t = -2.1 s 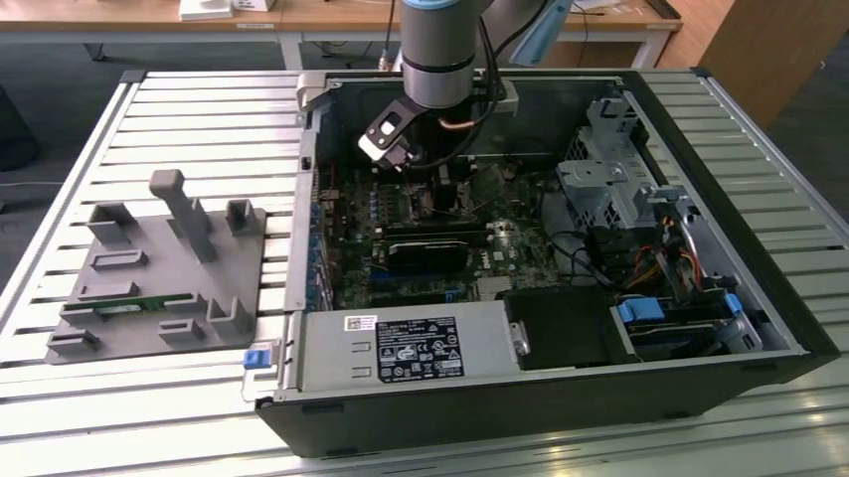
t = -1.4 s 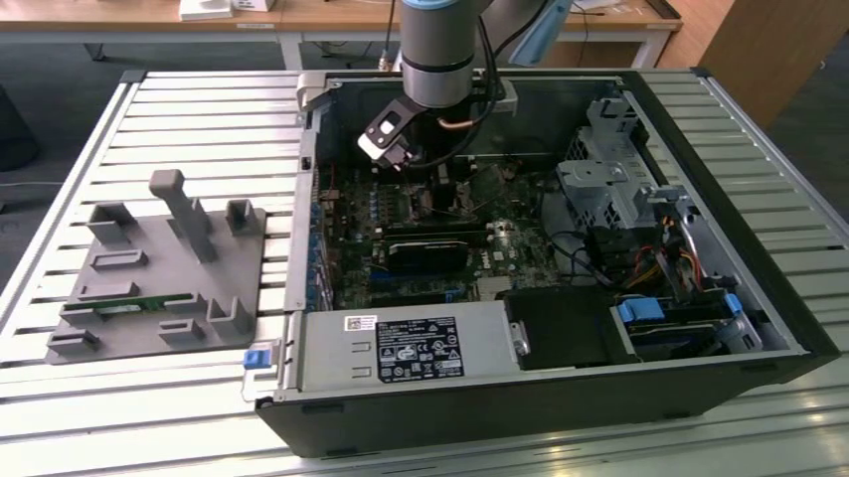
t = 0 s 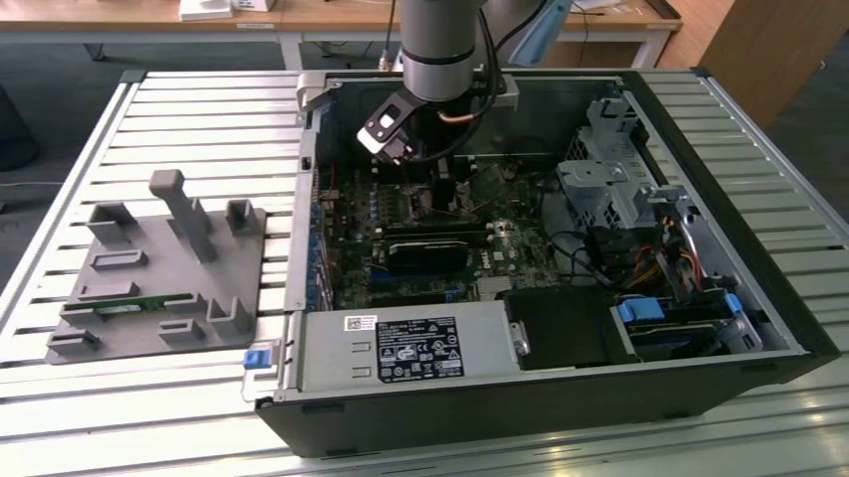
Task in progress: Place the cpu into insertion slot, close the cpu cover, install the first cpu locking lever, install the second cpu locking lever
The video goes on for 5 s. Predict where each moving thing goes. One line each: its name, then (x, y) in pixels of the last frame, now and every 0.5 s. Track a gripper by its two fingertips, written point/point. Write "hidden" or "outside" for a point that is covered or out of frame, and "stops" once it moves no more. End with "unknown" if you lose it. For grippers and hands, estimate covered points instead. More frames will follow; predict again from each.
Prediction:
gripper: (439, 220)/(435, 194) (438, 216)/(435, 198) (437, 209)/(436, 203) (437, 205)/(437, 205) (437, 204)/(437, 204) (437, 203)/(437, 203) (437, 203)/(437, 202) (437, 201)/(437, 201) (438, 197)/(438, 196) (438, 189)/(438, 189) (437, 182)/(437, 181)

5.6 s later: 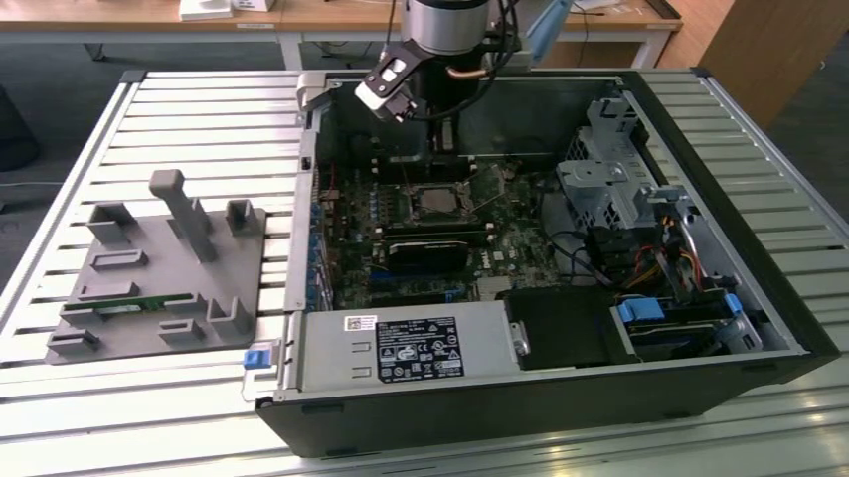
gripper: (437, 184)/(437, 184) (438, 187)/(438, 186) (441, 186)/(441, 186) (445, 186)/(445, 186) (449, 186)/(448, 186) (453, 186)/(453, 186) (455, 186)/(455, 185) (458, 186)/(458, 185) (461, 185)/(461, 185) stops

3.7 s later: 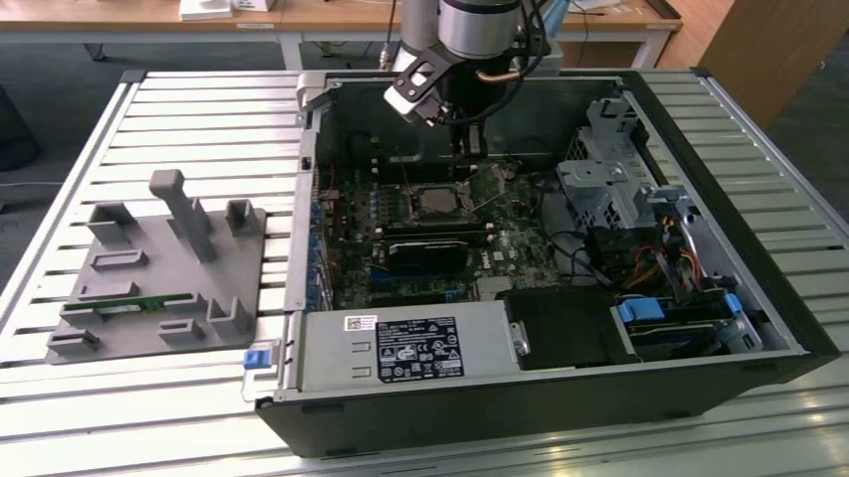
gripper: (459, 185)/(459, 185) (463, 185)/(463, 185) (465, 185)/(465, 185) (469, 185)/(469, 185) (472, 185)/(472, 184) (472, 183)/(472, 182) (473, 177)/(473, 177) stops

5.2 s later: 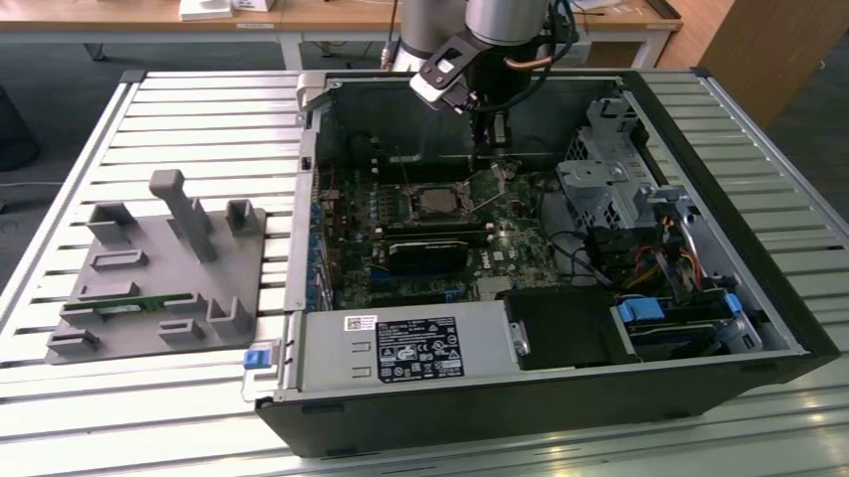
gripper: (479, 177)/(479, 176) (482, 176)/(481, 176) (484, 176)/(484, 176) (486, 176)/(486, 176) (488, 176)/(488, 176) (490, 176)/(490, 176) (494, 176)/(494, 176) (499, 176)/(499, 175) (501, 176)/(501, 176) stops

